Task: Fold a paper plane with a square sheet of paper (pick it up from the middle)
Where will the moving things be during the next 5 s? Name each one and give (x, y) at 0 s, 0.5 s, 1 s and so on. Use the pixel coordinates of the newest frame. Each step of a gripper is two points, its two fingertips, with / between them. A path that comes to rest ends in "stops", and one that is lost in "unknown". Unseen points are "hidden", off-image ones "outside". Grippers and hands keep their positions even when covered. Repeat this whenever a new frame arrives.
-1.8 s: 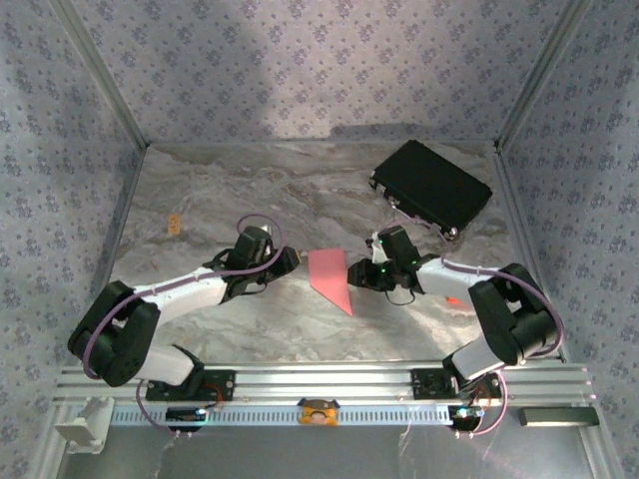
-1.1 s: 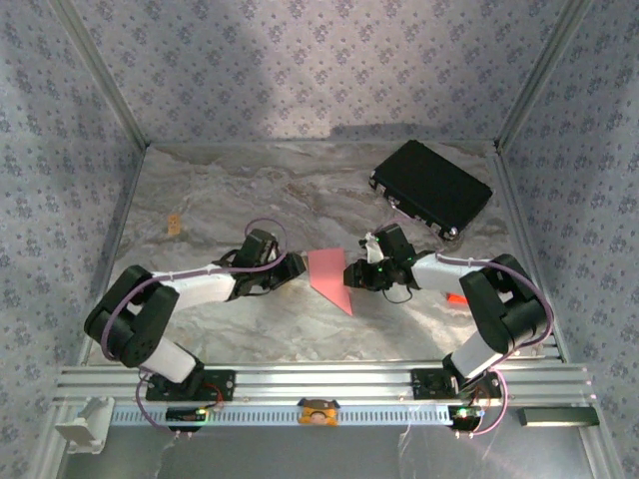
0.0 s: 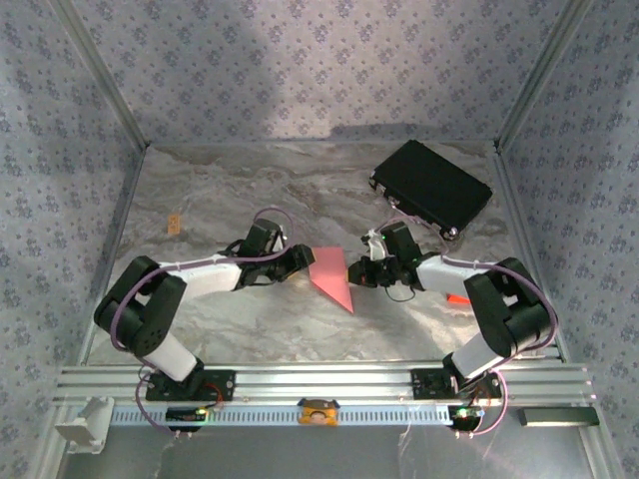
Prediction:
robot's left gripper: (300, 268)/(313, 260) (305, 270)/(317, 263) (314, 266)/(318, 263) (315, 264)/(316, 263) (315, 266)/(318, 263) (319, 263)/(322, 261) (320, 262)/(321, 261) (318, 260)/(319, 259) (318, 260)/(319, 259) (312, 261)/(318, 256) (300, 261)/(313, 250)
robot's right gripper: (346, 277)/(347, 277) (348, 277)/(348, 277) (348, 277)/(349, 277) (351, 267)/(361, 267) (342, 292)/(353, 282) (339, 299)/(348, 286) (337, 299)/(345, 287) (339, 294)/(344, 287) (340, 293)/(343, 289) (343, 290)/(343, 289) (341, 284)/(342, 283)

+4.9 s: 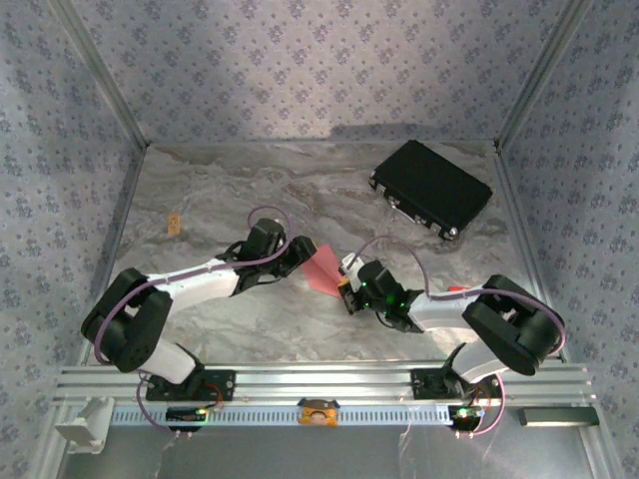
robot's left gripper: (301, 260)/(314, 249) (300, 261)/(312, 250) (302, 263)/(313, 254) (309, 268)/(314, 264) (315, 267)/(318, 265) (315, 269)/(317, 267) (315, 268)/(318, 266) (323, 258)/(326, 256) (329, 260)/(330, 259) stops

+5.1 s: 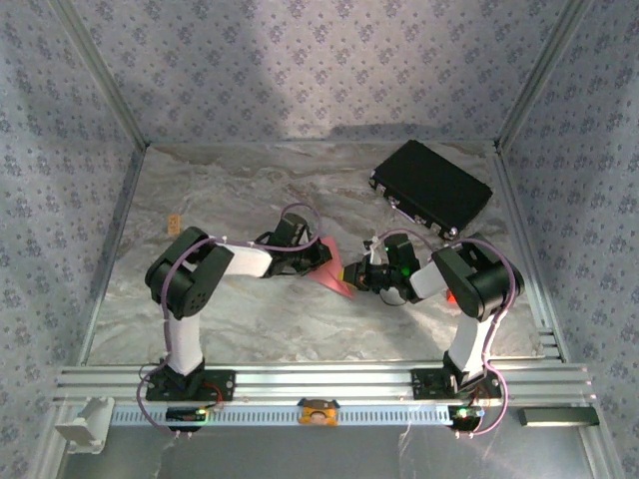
robot's right gripper: (339, 277)/(339, 277) (339, 277)/(340, 277) (343, 280)/(346, 282) (346, 286)/(347, 287) (347, 288)/(349, 289) (349, 290)/(350, 291) (351, 293)/(352, 293) (353, 295)/(354, 295) (354, 296)/(356, 297) (355, 297)/(358, 298) (357, 299)/(360, 300)

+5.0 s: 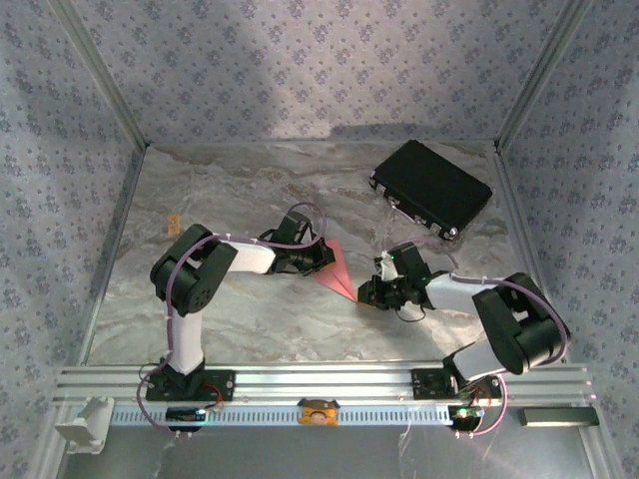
robot's right gripper: (356, 299)/(360, 300) (342, 277)/(343, 278) (336, 280)/(336, 280) (339, 284)/(339, 284) (345, 287)/(346, 288) (350, 292)/(351, 293) (350, 295)/(351, 296) (355, 300)/(356, 300) (341, 277)/(342, 277) (337, 277)/(338, 277) (345, 280)/(345, 280)

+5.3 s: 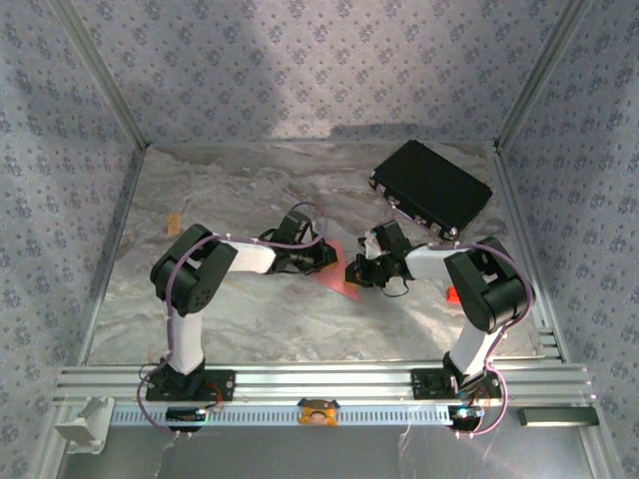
robot's left gripper: (335, 262)/(337, 260) (342, 271)/(342, 271) (339, 270)/(339, 270) (339, 270)/(339, 270) (338, 269)/(338, 269) (330, 262)/(331, 262) (318, 251)/(318, 251) (308, 244)/(308, 244) (310, 237)/(311, 236) (327, 256)/(327, 255) (327, 256)/(328, 255)
robot's right gripper: (344, 280)/(345, 280) (345, 280)/(345, 281) (345, 280)/(345, 280) (341, 279)/(342, 279) (344, 285)/(345, 286) (344, 285)/(345, 286) (345, 286)/(345, 286) (345, 286)/(345, 286) (345, 286)/(345, 287) (345, 287)/(345, 287) (332, 273)/(333, 273)

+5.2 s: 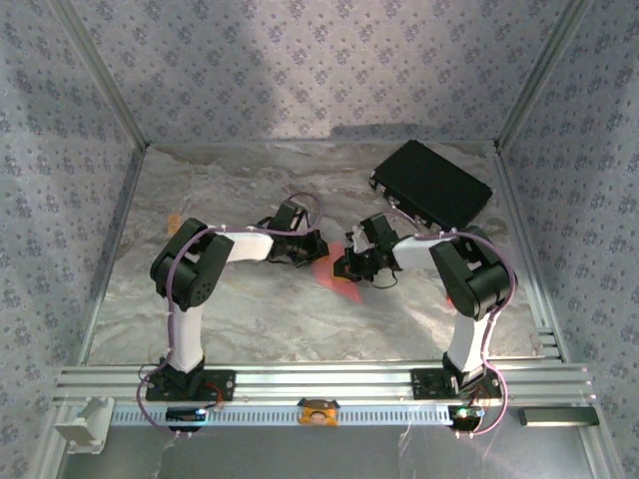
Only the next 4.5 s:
robot's right gripper: (333, 276)/(333, 276) (347, 290)/(348, 290) (356, 298)/(356, 298) (365, 306)/(366, 306) (354, 298)/(355, 299) (362, 309)/(363, 309) (362, 304)/(368, 308) (358, 302)/(364, 306) (356, 299)/(362, 303) (352, 290)/(358, 294)

